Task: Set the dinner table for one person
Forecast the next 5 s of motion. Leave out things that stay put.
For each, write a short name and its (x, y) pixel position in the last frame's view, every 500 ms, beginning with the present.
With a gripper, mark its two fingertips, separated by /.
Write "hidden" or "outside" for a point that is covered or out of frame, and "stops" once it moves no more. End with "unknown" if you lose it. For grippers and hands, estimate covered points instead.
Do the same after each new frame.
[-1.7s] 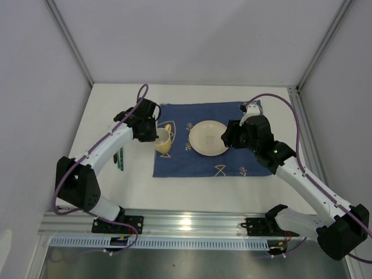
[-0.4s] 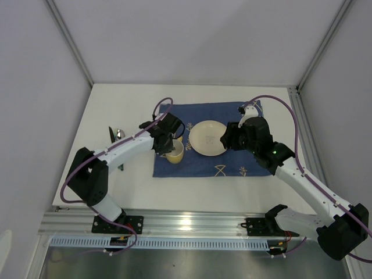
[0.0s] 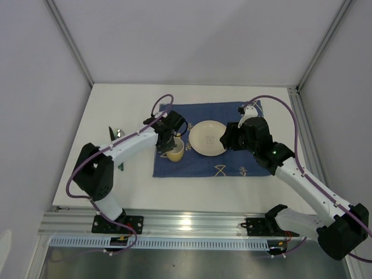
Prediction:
robot's left gripper: (167, 150)/(167, 150) (170, 150)/(170, 150) (167, 153)/(167, 153) (172, 156)/(172, 156) (171, 158)/(180, 146) (169, 149)/(181, 136) (148, 128)/(164, 117) (121, 121)/(140, 116) (129, 131)/(146, 127) (119, 143)/(135, 138) (119, 147)/(134, 142)

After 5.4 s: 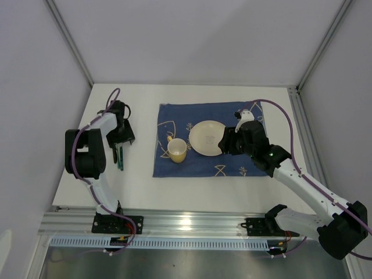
green-handled spoon: (121, 148) (124, 147) (127, 147) (131, 132) (141, 119) (157, 110) (162, 108) (163, 116) (163, 124) stops
robot's left gripper: (117, 148)/(130, 144) (124, 146)/(125, 146) (126, 146)/(127, 146) (130, 135)/(131, 135) (140, 116)/(140, 116) (160, 109)/(161, 110) (163, 109)/(163, 109) (164, 116)/(164, 117) (162, 115)/(162, 120) (153, 99)/(160, 107) (144, 94)/(161, 89)
robot's right gripper: (219, 144)/(229, 143) (219, 145)/(229, 144) (219, 144)/(229, 144) (219, 144)/(229, 144) (219, 146)/(228, 145) (220, 149)/(229, 147) stops

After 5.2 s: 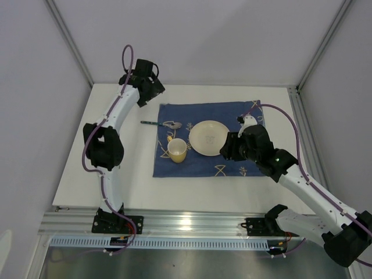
green-handled spoon: (163, 124) (163, 124) (163, 124) (163, 124) (163, 124) (163, 124) (162, 118) (159, 109) (159, 110) (167, 119) (177, 124)
robot's left gripper: (147, 103)/(160, 93) (158, 136)/(159, 122) (159, 141)/(158, 129) (158, 132)/(158, 120) (155, 134)/(156, 124) (155, 125)/(155, 125) (157, 122)/(157, 121) (151, 106)/(151, 105) (156, 105)/(156, 105) (167, 112)/(168, 112) (177, 118)/(177, 118)
robot's right gripper: (221, 151)/(230, 150) (221, 153)/(230, 152) (223, 154)/(232, 154) (223, 158)/(233, 157) (222, 158)/(231, 158) stops

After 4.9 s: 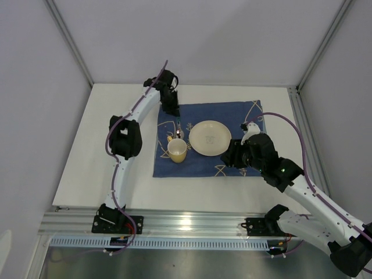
green-handled spoon: (178, 123) (175, 127) (182, 132) stops
robot's left gripper: (178, 116)/(178, 115) (175, 121)/(176, 121) (184, 126)/(185, 126) (185, 127)/(185, 127) (184, 133)/(187, 133) (181, 120)/(185, 120) (147, 89)/(168, 89) (137, 100)/(158, 98) (135, 111)/(154, 106) (133, 124)/(150, 116) (124, 133)/(140, 123)
robot's right gripper: (221, 157)/(230, 156) (221, 159)/(230, 158) (221, 159)/(229, 158) (222, 160)/(230, 159) (222, 160)/(230, 159) (221, 160)/(230, 159) (217, 161)/(226, 159) (216, 152)/(227, 150) (223, 143)/(235, 141) (222, 140)/(234, 139) (226, 141)/(238, 140)

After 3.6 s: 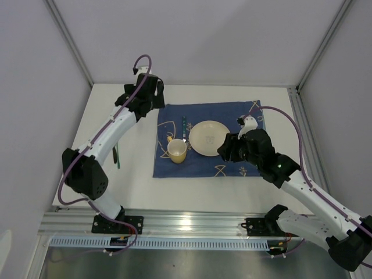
robot's left gripper: (137, 104)/(157, 101) (134, 114)/(154, 108) (132, 127)/(149, 118) (122, 136)/(137, 126) (112, 147)/(125, 136) (112, 150)/(123, 143) (111, 146)/(116, 142) (108, 148)/(118, 142) (105, 152)/(114, 146) (104, 158)/(113, 153) (105, 153)/(110, 150)
robot's right gripper: (218, 149)/(229, 148) (223, 142)/(235, 140) (222, 140)/(234, 139) (226, 142)/(238, 141) (228, 145)/(240, 144) stops

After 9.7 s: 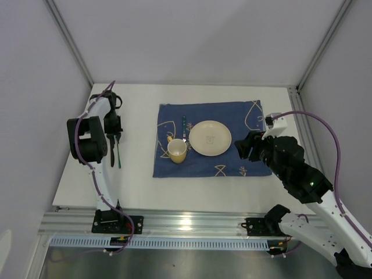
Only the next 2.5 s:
robot's left gripper: (116, 143)/(118, 143) (118, 145)/(120, 145) (122, 148)/(122, 148) (120, 145)/(120, 145) (118, 143)/(119, 143) (115, 141)/(117, 141)
robot's right gripper: (236, 141)/(248, 140) (238, 138)/(251, 136) (246, 136)/(258, 134) (245, 137)/(258, 136) (240, 136)/(253, 135) (237, 135)/(251, 134)

